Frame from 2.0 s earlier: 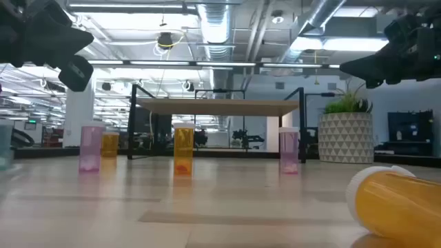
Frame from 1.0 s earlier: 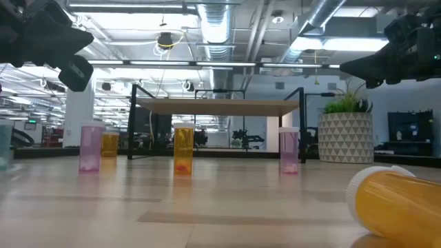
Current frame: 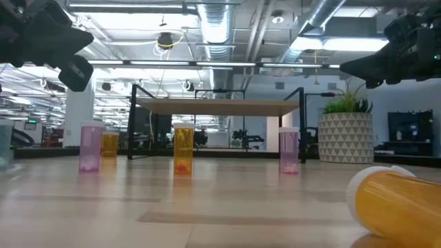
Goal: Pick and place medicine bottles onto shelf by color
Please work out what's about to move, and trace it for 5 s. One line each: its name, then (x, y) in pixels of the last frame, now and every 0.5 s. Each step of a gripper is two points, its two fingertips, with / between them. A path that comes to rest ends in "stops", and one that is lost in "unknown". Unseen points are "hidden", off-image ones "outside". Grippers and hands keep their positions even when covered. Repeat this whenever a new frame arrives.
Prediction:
robot's left gripper: (91, 41)/(91, 41) (91, 41)/(91, 41) (91, 41)/(91, 41) (91, 41)/(91, 41) (91, 41)/(91, 41) (91, 41)/(91, 41) (91, 41)/(91, 41) (91, 41)/(91, 41) (93, 42)/(93, 42) (94, 42)/(94, 42) (108, 47)/(108, 47)

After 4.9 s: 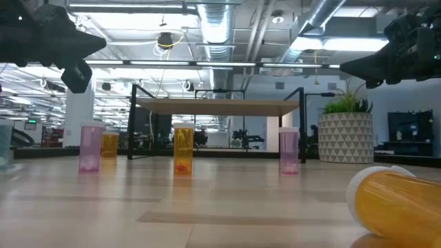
green pill bottle: (2, 145) (2, 145) (2, 145) (2, 145) (2, 145) (2, 145) (2, 145) (2, 141) (89, 82) (150, 39) (170, 63)
robot's left gripper: (105, 46)/(105, 46) (107, 10)/(107, 10) (94, 36)/(94, 36) (34, 86)/(18, 75) (14, 115)/outside (7, 126)/outside (12, 125)/outside (5, 123)/outside (97, 58)/(94, 57) (152, 15)/(153, 13) (172, 55)/(173, 53)

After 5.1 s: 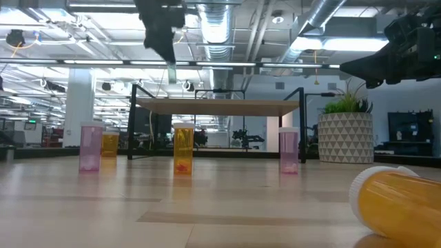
green pill bottle: (172, 72) (172, 93) stops
robot's left gripper: (170, 65)/(172, 63) (171, 86)/(173, 85) (169, 87)/(172, 85) (162, 75)/(165, 74) (158, 17)/(158, 11) outside outside outside outside outside outside
robot's right gripper: (340, 70)/(339, 71) (340, 70)/(339, 71) (340, 70)/(339, 71) (340, 70)/(339, 71) (340, 70)/(339, 71) (340, 70)/(339, 71) (340, 70)/(339, 71) (340, 70)/(339, 71) (345, 25)/(344, 28) outside outside/(356, 0)

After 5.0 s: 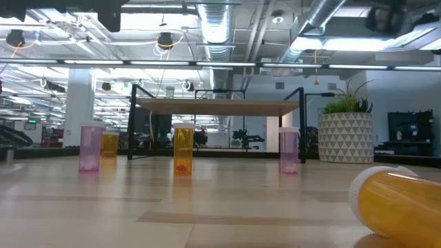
green pill bottle: hidden hidden hidden hidden hidden hidden hidden hidden (337, 24) (237, 13) (203, 30)
robot's left gripper: outside outside outside outside outside outside outside outside outside outside (169, 4)/outside
robot's right gripper: outside/(356, 0) outside outside outside outside outside outside outside (289, 10)/(298, 20) (203, 13)/(211, 19) (188, 39)/(193, 47)

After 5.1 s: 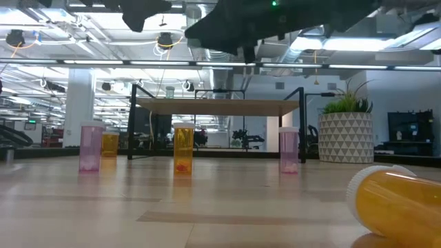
green pill bottle: (196, 33) (194, 30) (193, 26) (192, 24) (193, 27) (193, 29) (189, 31) (179, 36) (171, 46) (169, 78) (169, 90)
robot's left gripper: (172, 7)/outside (185, 12)/outside (187, 3)/outside (183, 13)/outside (201, 18)/outside (203, 20)/(197, 5) (201, 18)/(198, 11) (197, 15)/(194, 8) (171, 40)/(174, 40) (169, 76)/(172, 76) (171, 87)/(175, 87)
robot's right gripper: (187, 36)/(193, 44) (187, 49)/(193, 56) (186, 35)/(191, 43) (185, 32)/(191, 40) (186, 36)/(191, 44) (186, 38)/(192, 46) (186, 39)/(192, 47) (183, 33)/(194, 49) (183, 36)/(195, 52) (185, 43)/(196, 59) (185, 43)/(197, 59)

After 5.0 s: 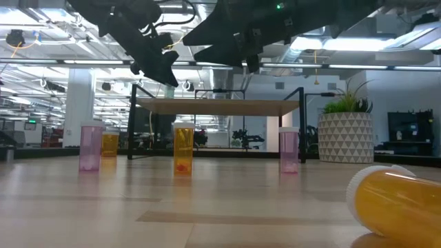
robot's left gripper: (171, 87)/(175, 87) (168, 88)/(172, 88) (166, 87)/(170, 87) (164, 82)/(168, 81) (166, 83)/(169, 83) (168, 87)/(171, 87) (167, 87)/(171, 87) (167, 87)/(170, 87) (166, 86)/(170, 86) (164, 86)/(171, 86) (155, 66)/(163, 66)

